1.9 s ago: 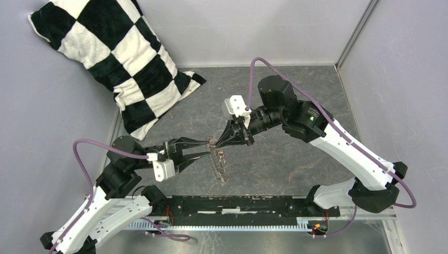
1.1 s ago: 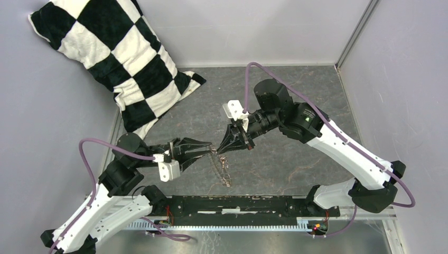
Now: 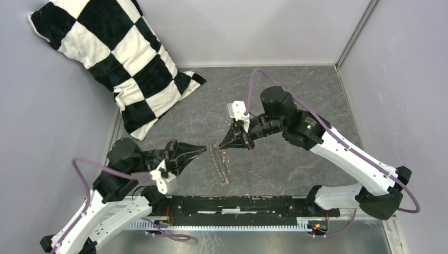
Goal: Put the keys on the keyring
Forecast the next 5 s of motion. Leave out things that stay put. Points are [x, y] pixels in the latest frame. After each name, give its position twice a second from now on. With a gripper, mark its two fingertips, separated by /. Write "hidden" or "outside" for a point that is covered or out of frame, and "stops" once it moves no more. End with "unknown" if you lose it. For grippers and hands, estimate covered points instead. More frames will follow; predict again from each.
metal disc with keyrings: [220, 162] [218, 155] [221, 168] [222, 170] [221, 170] [221, 171] [221, 171] [220, 168] [217, 169] [217, 168] [218, 163]
key with red tag: [223, 153] [219, 150] [222, 159] [223, 162] [222, 161] [222, 164] [221, 163] [220, 161] stops
robot's left gripper: [208, 148]/[208, 148] [206, 142]/[207, 154] [212, 141]/[211, 155] [216, 142]/[214, 158] [217, 151]/[214, 162] [216, 154]/[213, 161] [214, 158]/[214, 160] [213, 158]/[213, 158] [211, 158]/[211, 158] [211, 156]/[211, 156] [213, 148]/[212, 154]
robot's right gripper: [219, 146]/[219, 146] [218, 145]/[218, 145] [219, 154]/[219, 154] [219, 155]/[219, 155] [219, 156]/[219, 156] [218, 158]/[218, 158] [218, 157]/[218, 157] [217, 155]/[217, 155] [216, 155]/[216, 155] [217, 153]/[217, 153] [218, 152]/[218, 152]

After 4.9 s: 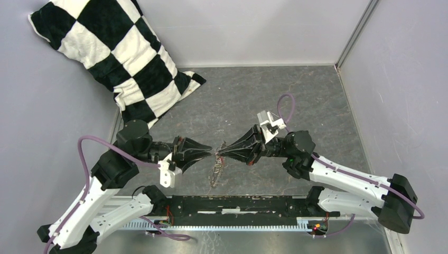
metal disc with keyrings: [218, 164] [216, 158] [217, 157] [218, 155] [218, 157] [215, 160] [215, 161] [216, 162] [219, 161] [219, 166] [222, 159]
robot's right gripper: [218, 152]/[218, 152] [215, 147]/[215, 147] [216, 147]/[216, 147] [217, 145]/[217, 145] [217, 144]/[217, 144] [215, 141]/[215, 135] [213, 148]/[213, 143] [214, 152]/[214, 149] [214, 147]/[214, 147] [219, 154]/[219, 154] [221, 148]/[221, 148]

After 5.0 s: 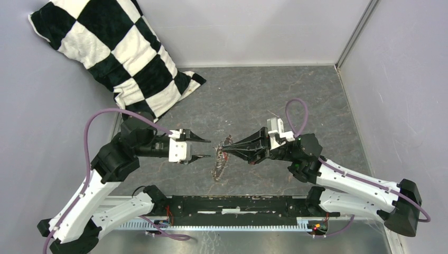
metal disc with keyrings: [222, 159] [218, 163] [218, 161] [217, 158] [217, 156] [211, 151] [210, 149] [211, 152] [214, 155] stops
key with red tag: [224, 154] [221, 154] [220, 153] [220, 150] [221, 150] [215, 148] stops
robot's left gripper: [211, 143]/[211, 155] [212, 141]/[212, 151] [214, 148]/[214, 148] [212, 150]/[212, 150] [212, 142]/[211, 154] [211, 142]/[211, 148] [211, 144]/[211, 144] stops
robot's right gripper: [222, 147]/[222, 147] [220, 147]/[220, 147] [219, 148]/[219, 148] [219, 143]/[219, 143] [220, 141]/[220, 141] [210, 140]/[210, 140] [211, 143]/[211, 143] [207, 134]/[206, 128] [213, 144]/[212, 140] [214, 144]/[213, 139] [213, 147]/[212, 143]

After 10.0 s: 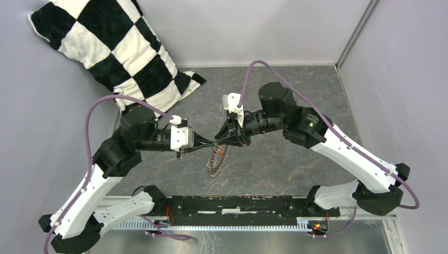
robot's right gripper: [215, 142]/[215, 138] [219, 136]/[219, 130] [217, 140]/[217, 135] [215, 141]/[215, 138] [214, 140]/[214, 140] [222, 144]/[222, 144] [220, 144]/[220, 144] stops

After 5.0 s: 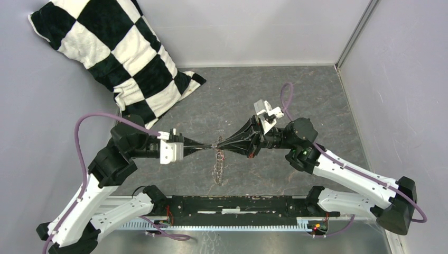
metal disc with keyrings: [219, 160] [219, 160] [219, 161] [221, 161] [221, 156] [225, 149] [225, 133] [222, 132] stops
key with red tag: [220, 153] [221, 153] [221, 152] [222, 151] [223, 148] [228, 143] [226, 128] [235, 139] [239, 147] stops
robot's left gripper: [212, 146]/[212, 146] [211, 149]/[211, 149] [211, 151]/[211, 151] [212, 153]/[212, 153] [211, 150]/[210, 161] [210, 120]/[215, 146] [178, 94]/[198, 105] [172, 102]/[191, 110] [171, 103]/[190, 110] [157, 126]/[174, 126] [162, 125]/[178, 127]
robot's right gripper: [218, 144]/[218, 144] [219, 144]/[219, 144] [219, 143]/[219, 143] [219, 142]/[219, 142] [221, 141]/[221, 141] [226, 135]/[226, 135] [224, 120]/[224, 120] [228, 116]/[228, 116] [242, 135]/[252, 122] [300, 129]/[320, 130] [305, 132]/[325, 134]

